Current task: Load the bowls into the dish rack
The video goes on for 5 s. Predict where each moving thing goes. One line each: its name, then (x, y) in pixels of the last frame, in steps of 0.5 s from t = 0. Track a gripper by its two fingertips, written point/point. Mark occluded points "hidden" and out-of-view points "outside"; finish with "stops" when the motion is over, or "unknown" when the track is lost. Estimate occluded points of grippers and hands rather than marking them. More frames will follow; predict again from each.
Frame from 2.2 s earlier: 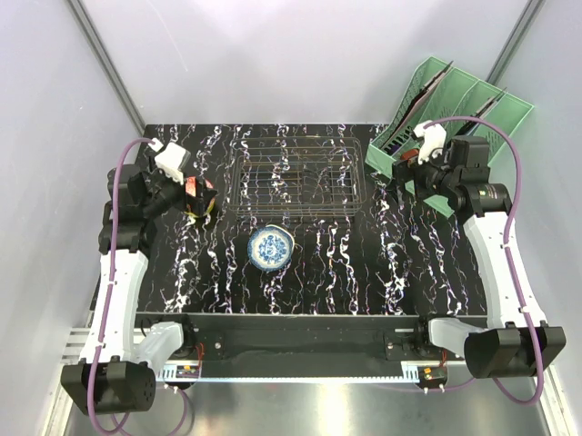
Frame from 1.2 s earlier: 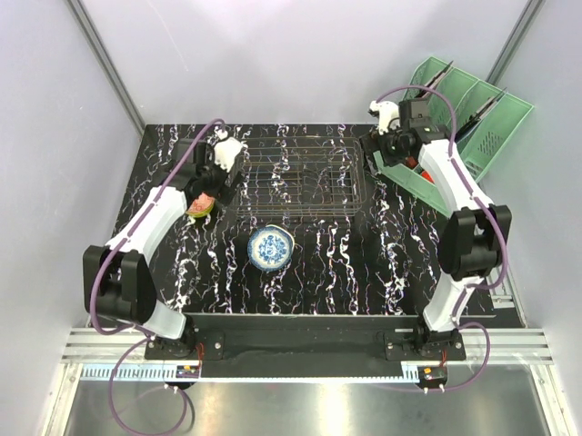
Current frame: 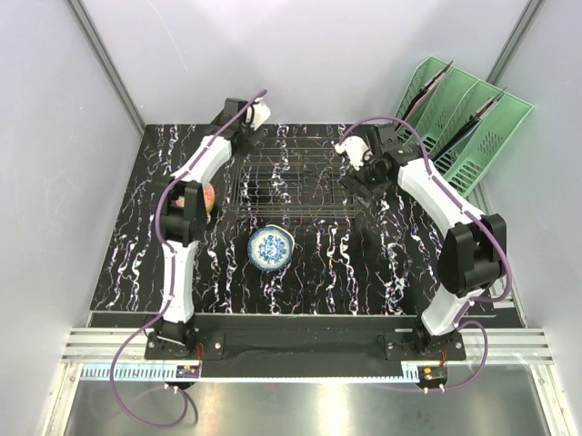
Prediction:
wire dish rack: (297, 177) (296, 175) (296, 172) (296, 171) (296, 171) (296, 171) (296, 171) (302, 170) (309, 169) (315, 170) (316, 171)
robot's left gripper: (221, 127)/(241, 146) (225, 118)/(244, 137) (237, 112)/(255, 131) (206, 101)/(233, 118) (198, 147)/(222, 168) (197, 161)/(220, 183) (205, 175)/(225, 197) (209, 166)/(230, 186) (213, 154)/(234, 172) (220, 142)/(240, 160) (224, 140)/(245, 159)
robot's right gripper: (360, 202)/(380, 180) (356, 221)/(371, 196) (351, 211)/(367, 185) (348, 170)/(368, 147) (347, 177)/(366, 155) (348, 184)/(367, 162) (346, 190)/(365, 168) (335, 200)/(352, 176) (322, 208)/(336, 183) (306, 206)/(319, 180) (298, 194)/(311, 168)

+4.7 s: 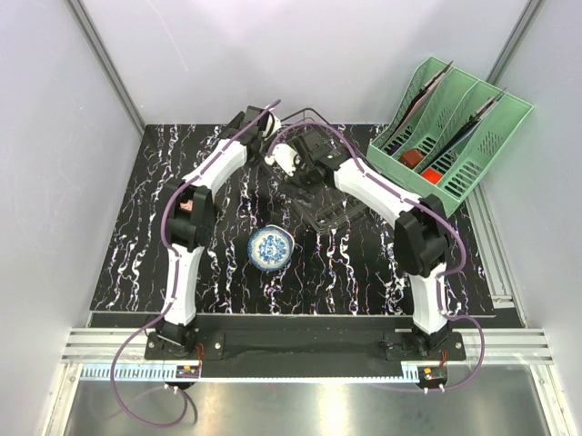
wire dish rack: (316, 171) (316, 171) (316, 171) (316, 171) (316, 171) (316, 171) (316, 171) (323, 170) (321, 171) (313, 172) (304, 172)
blue and white floral bowl: (271, 248) (271, 248) (271, 248) (271, 248) (273, 251) (276, 257) (279, 265) stops
robot's left gripper: (225, 139)/(245, 158) (218, 149)/(239, 167) (225, 166)/(246, 187) (245, 203)/(261, 225) (255, 208)/(269, 231) (261, 217)/(273, 240) (260, 221)/(273, 244) (245, 172)/(264, 192) (222, 150)/(245, 166) (225, 139)/(247, 156) (227, 132)/(249, 148)
robot's right gripper: (301, 201)/(314, 175) (303, 190)/(318, 163) (345, 180)/(366, 156) (362, 174)/(387, 151) (362, 176)/(387, 153) (365, 175)/(390, 153) (378, 174)/(404, 155) (390, 176)/(416, 159) (386, 180)/(411, 164) (369, 193)/(391, 174) (359, 199)/(379, 178)

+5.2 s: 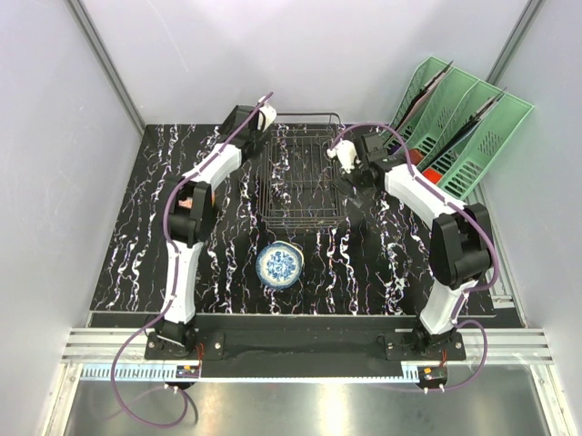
robot's left gripper: (228, 130)/(249, 146) (228, 130)/(249, 146) (223, 137)/(245, 152) (224, 137)/(249, 155) (250, 154)/(270, 174) (255, 154)/(274, 174) (255, 147)/(275, 166) (253, 142)/(272, 161) (250, 125)/(272, 142) (158, 129)/(189, 140) (172, 175)/(194, 185)
robot's right gripper: (355, 200)/(375, 179) (354, 194)/(374, 173) (355, 185)/(377, 165) (350, 172)/(374, 152) (339, 184)/(361, 166) (334, 184)/(355, 166) (333, 175)/(354, 158) (333, 176)/(354, 159) (335, 158)/(359, 140) (352, 168)/(377, 147) (358, 177)/(384, 154)

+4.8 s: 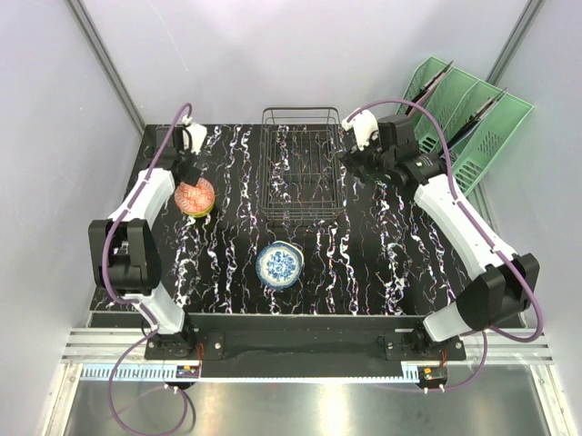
red patterned bowl: (195, 195) (195, 195) (195, 196) (195, 196) (195, 196) (198, 194) (200, 193) (203, 194) (205, 192) (211, 185) (240, 171)
robot's left gripper: (167, 166)/(190, 176) (176, 181)/(194, 188) (181, 184)/(192, 188) (178, 184)/(190, 189) (179, 184)/(187, 188) (182, 188)/(185, 189) (183, 188)/(185, 189) (187, 188)/(188, 189) (187, 188)/(188, 188) (192, 181)/(192, 182) (222, 160)/(222, 160)
robot's right gripper: (355, 172)/(381, 150) (359, 179)/(385, 157) (359, 179)/(385, 157) (358, 181)/(384, 159) (358, 181)/(384, 159) (358, 181)/(384, 160) (358, 181)/(384, 160) (357, 183)/(383, 161) (356, 183)/(381, 162) (351, 182)/(376, 161) (311, 168)/(330, 151)

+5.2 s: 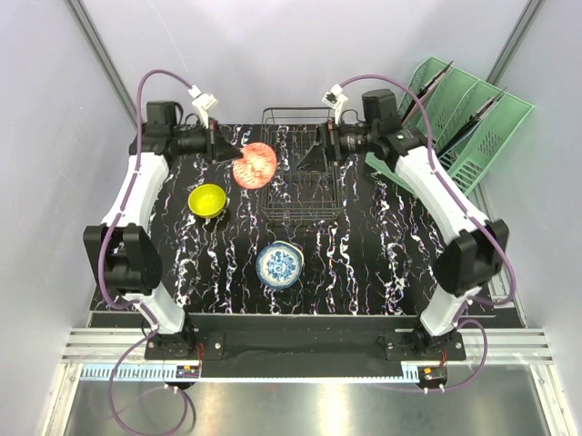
red patterned bowl: (255, 165) (274, 163) (278, 160) (279, 157) (279, 157) (281, 159) (282, 160) stops
robot's left gripper: (242, 153)/(242, 153) (268, 149)/(268, 149) (270, 148)/(270, 148) (271, 142)/(271, 142) (271, 144)/(271, 144) stops
robot's right gripper: (296, 169)/(309, 160) (289, 165)/(296, 165) (294, 155)/(300, 158) (293, 155)/(298, 160) (293, 153)/(294, 162) (294, 154)/(294, 164) (294, 157)/(294, 168) (297, 153)/(297, 165) (297, 154)/(296, 167) (292, 156)/(290, 170) (291, 159)/(291, 169)

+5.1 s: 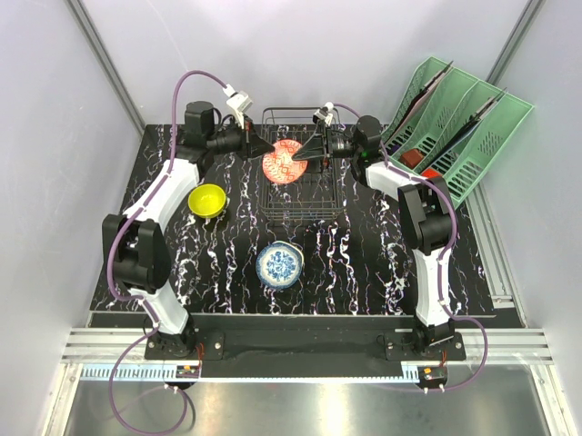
red patterned bowl: (285, 162) (285, 162) (285, 164) (296, 155) (312, 155) hidden hidden hidden hidden hidden hidden
robot's left gripper: (275, 147)/(275, 147) (274, 145)/(276, 147) (265, 137)/(280, 148) (216, 143)/(238, 151) (195, 173)/(220, 181) (186, 187)/(212, 195) (184, 196)/(210, 204) (182, 197)/(209, 204) (180, 204)/(206, 209) (181, 201)/(204, 204) (195, 201)/(196, 201)
robot's right gripper: (292, 159)/(291, 169) (292, 159)/(291, 169) (292, 161)/(291, 171) (299, 156)/(312, 158) (315, 157)/(334, 149) (298, 154)/(317, 140) (289, 167)/(305, 153) (280, 170)/(296, 154) (280, 174)/(295, 158) (278, 178)/(293, 162) (277, 179)/(292, 164)

